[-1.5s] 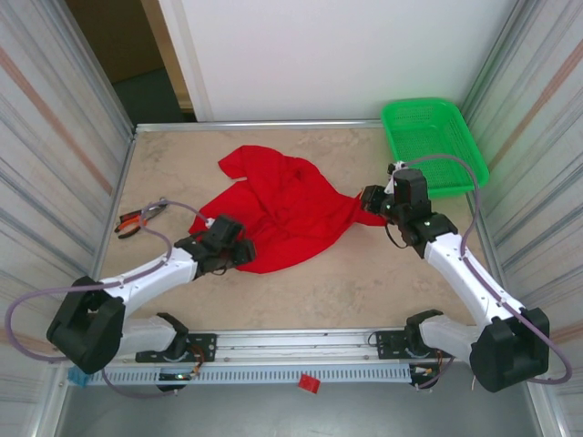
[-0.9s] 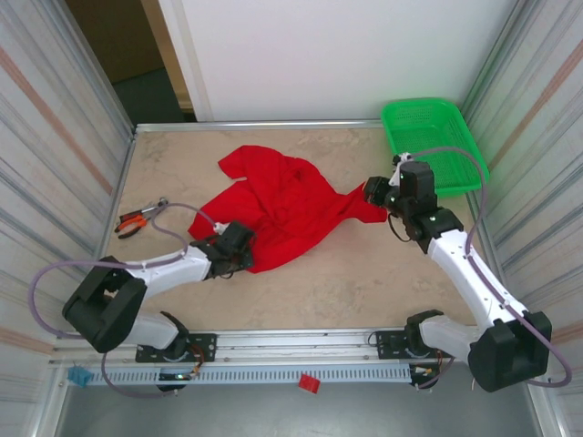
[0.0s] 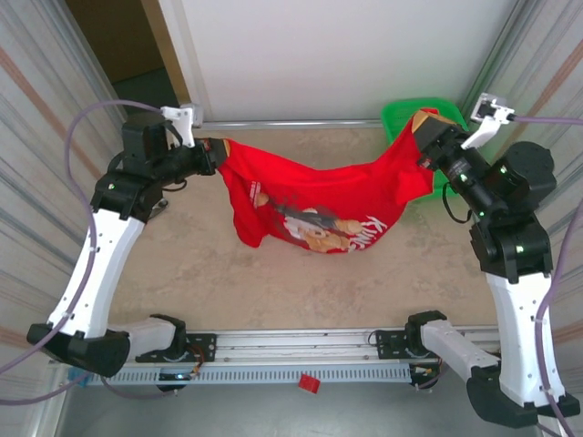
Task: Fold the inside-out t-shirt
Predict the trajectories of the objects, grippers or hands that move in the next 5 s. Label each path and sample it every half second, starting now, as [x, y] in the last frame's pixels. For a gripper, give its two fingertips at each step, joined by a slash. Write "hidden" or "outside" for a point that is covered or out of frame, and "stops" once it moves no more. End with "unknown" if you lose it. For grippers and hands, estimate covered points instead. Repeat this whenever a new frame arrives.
red t-shirt: [326, 193] [317, 193] [308, 194] [301, 194] [301, 194] [301, 194] [300, 193] [298, 193] [294, 197] [295, 202] [295, 203]
robot's left gripper: [227, 146]/[227, 146] [229, 121]/[229, 121] [235, 188]/[242, 187] [219, 245]/[234, 240] [216, 251]/[228, 246] [225, 240]/[234, 236] [227, 241]/[234, 237] [219, 235]/[219, 235] [191, 231]/[198, 227] [222, 261]/[233, 259] [235, 250]/[241, 250]
robot's right gripper: [421, 113]/[421, 113] [399, 89]/[399, 89] [385, 178]/[385, 178] [383, 225]/[383, 225] [381, 218]/[381, 218] [382, 218]/[382, 218] [382, 218]/[382, 218] [388, 216]/[388, 216] [397, 215]/[397, 215] stops

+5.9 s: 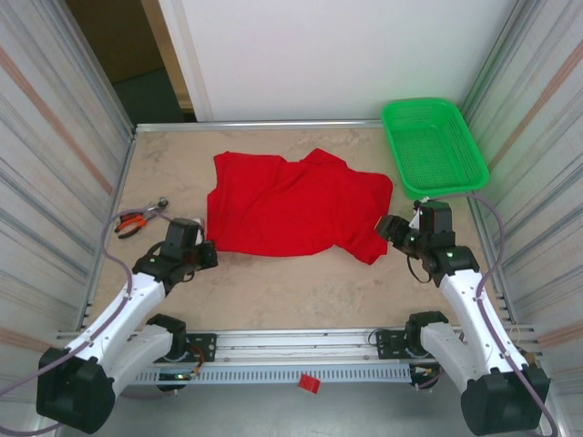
red t-shirt: [297, 207] [297, 207] [297, 207] [298, 197] [301, 172] [308, 150] [302, 126] [307, 102] [314, 126] [309, 120] [302, 75]
robot's left gripper: [213, 252]/[213, 252] [210, 252]/[210, 252] [210, 252]/[210, 252] [209, 251]/[209, 251] [180, 128]/[180, 128] [155, 85]/[155, 85] [182, 65]/[182, 65] [157, 29]/[157, 29] [157, 53]/[157, 53] [185, 57]/[185, 57] [185, 31]/[185, 31]
robot's right gripper: [380, 225]/[395, 234] [365, 258]/[378, 265] [361, 254]/[371, 259] [368, 245]/[368, 245] [435, 120]/[435, 120] [476, 80]/[476, 80] [417, 55]/[417, 55] [453, 21]/[453, 21] [478, 41]/[478, 41] [414, 36]/[414, 36] [415, 8]/[415, 8]

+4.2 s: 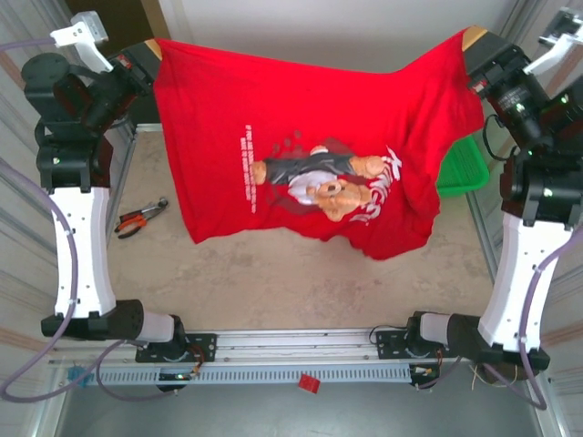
red t-shirt: [313, 147] [306, 102] [300, 83] [300, 165] [304, 208] stops
robot's left gripper: [155, 46]/[155, 46] [194, 52]/[194, 52] [177, 33]/[177, 33] [204, 210]/[204, 210] [199, 234]/[199, 234] [181, 233]/[193, 224] [189, 163]/[203, 156] [203, 156]/[217, 152] [199, 158]/[209, 156] [200, 164]/[200, 164] [187, 165]/[187, 165]
robot's right gripper: [474, 31]/[474, 31] [400, 23]/[400, 23] [416, 26]/[416, 26] [366, 230]/[366, 230] [372, 263]/[372, 264] [380, 235]/[395, 244] [363, 212]/[378, 222] [359, 217]/[372, 227] [360, 215]/[372, 226] [366, 215]/[377, 228] [372, 215]/[381, 229]

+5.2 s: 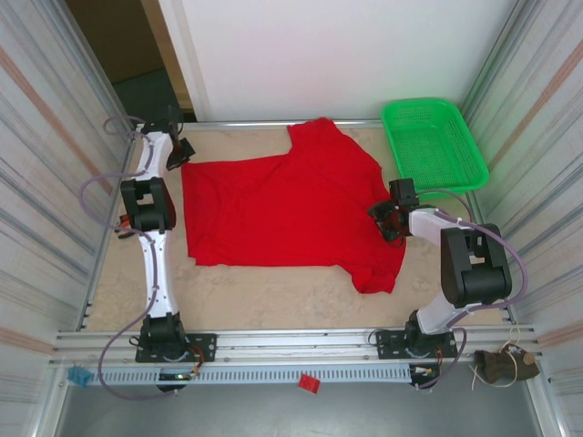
robot's left gripper: [183, 163]/[183, 162] [181, 158]/[194, 151] [201, 240]/[217, 234] [204, 235]/[218, 230] [206, 237]/[211, 235] [197, 240]/[198, 240] [190, 271]/[190, 271] [189, 272]/[189, 272] [188, 273]/[188, 273] [188, 273]/[188, 273] [184, 262]/[184, 262]
robot's right gripper: [372, 215]/[381, 229] [357, 195]/[368, 205] [370, 233]/[387, 243] [371, 242]/[388, 252] [371, 241]/[388, 252] [371, 240]/[388, 250] [363, 263]/[379, 269] [364, 266]/[373, 270] [361, 263]/[375, 269] [360, 267]/[367, 270] [368, 251]/[368, 251]

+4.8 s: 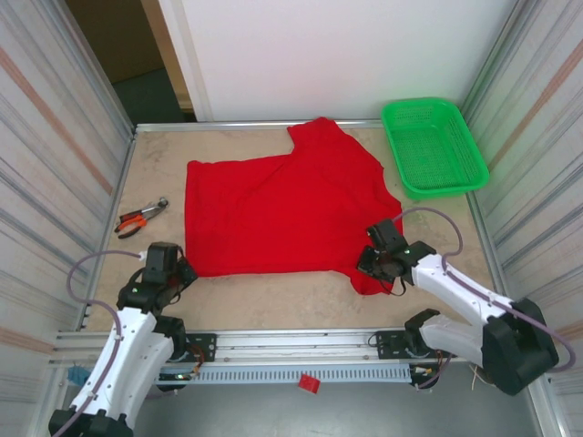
red t-shirt: [298, 212] [297, 208] [297, 204] [296, 200] [295, 198] [294, 197] [295, 196] [295, 193] stops
robot's left gripper: [187, 272]/[187, 272] [180, 253]/[180, 253] [177, 244]/[177, 244] [183, 213]/[183, 213] [187, 198]/[187, 198] [187, 198]/[187, 198] [187, 199]/[187, 199] [184, 189]/[184, 189] [183, 177]/[184, 177] [174, 195]/[186, 188] [179, 235]/[192, 226]
robot's right gripper: [363, 266]/[363, 266] [375, 241]/[375, 241] [375, 241]/[375, 241] [356, 207]/[359, 208] [359, 223]/[374, 229] [357, 252]/[370, 258] [363, 248]/[363, 248] [384, 210]/[384, 210] [378, 186]/[380, 187] [376, 205]/[390, 213] [361, 229]/[376, 236]

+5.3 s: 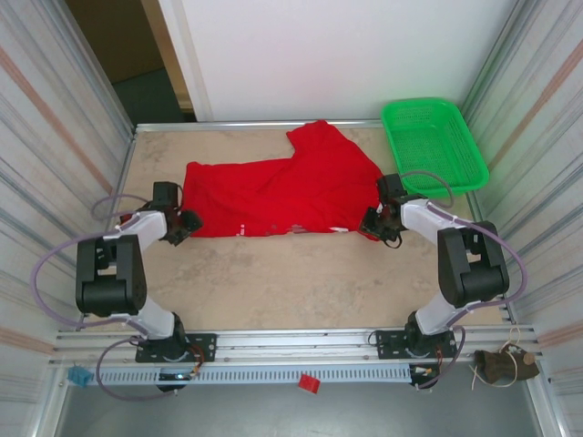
red t-shirt: [295, 189] [296, 198] [297, 208] [298, 213] [298, 213] [298, 213] [298, 213] [290, 212] stops
robot's left gripper: [185, 234]/[197, 225] [187, 229]/[187, 229] [175, 254]/[185, 243] [195, 218]/[209, 211] [200, 219]/[213, 213] [204, 216]/[204, 216] [188, 227]/[188, 227] [177, 236]/[177, 236] [169, 236]/[181, 226] [179, 261]/[192, 248] [181, 263]/[191, 254]
robot's right gripper: [364, 230]/[371, 233] [384, 225]/[384, 225] [384, 246]/[394, 252] [388, 218]/[400, 226] [388, 216]/[401, 224] [388, 215]/[400, 223] [384, 215]/[396, 223] [376, 216]/[389, 223] [366, 237]/[383, 244] [369, 252]/[375, 254] [376, 251]/[376, 251]

